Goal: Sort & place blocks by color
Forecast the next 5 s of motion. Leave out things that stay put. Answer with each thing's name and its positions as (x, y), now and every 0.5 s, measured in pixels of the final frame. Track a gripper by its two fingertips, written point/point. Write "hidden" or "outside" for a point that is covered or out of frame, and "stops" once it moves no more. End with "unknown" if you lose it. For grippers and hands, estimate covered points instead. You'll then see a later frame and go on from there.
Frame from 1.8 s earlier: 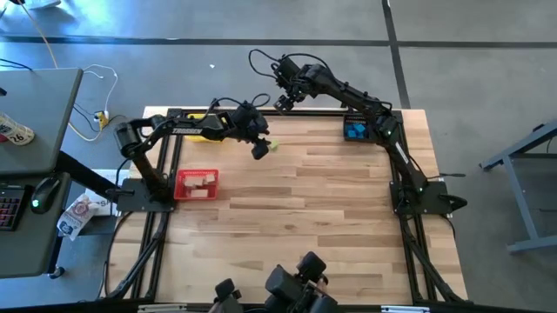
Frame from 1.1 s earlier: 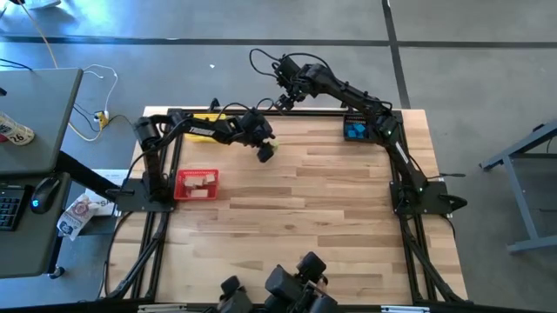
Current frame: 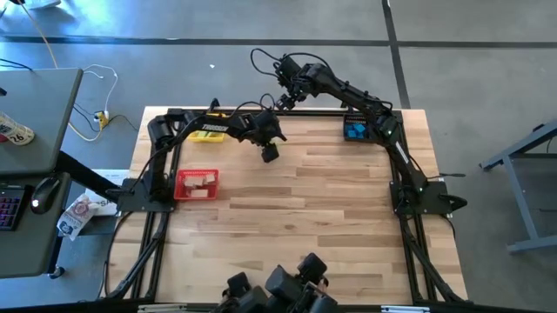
robot's left gripper: (270, 138)/(274, 148) (271, 141)/(272, 146) (262, 132)/(263, 136) (234, 115)/(237, 119) (215, 124)/(220, 128) (217, 117)/(224, 122) (223, 112)/(229, 119) (217, 130)/(221, 138) (213, 139)/(217, 147) (214, 145)/(217, 154) (213, 143)/(217, 153)
robot's right gripper: (286, 103)/(296, 95) (287, 104)/(296, 95) (289, 106)/(298, 97) (289, 106)/(298, 97) (289, 106)/(298, 97) (291, 107)/(299, 98) (286, 122)/(293, 111) (284, 149)/(288, 139) (293, 148)/(298, 137) (320, 146)/(324, 134) (341, 154)/(345, 143)

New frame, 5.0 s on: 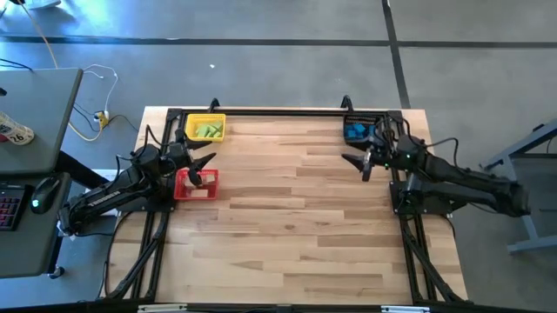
robot's right gripper: (341, 154)/(345, 143) (343, 164)/(345, 152) stops

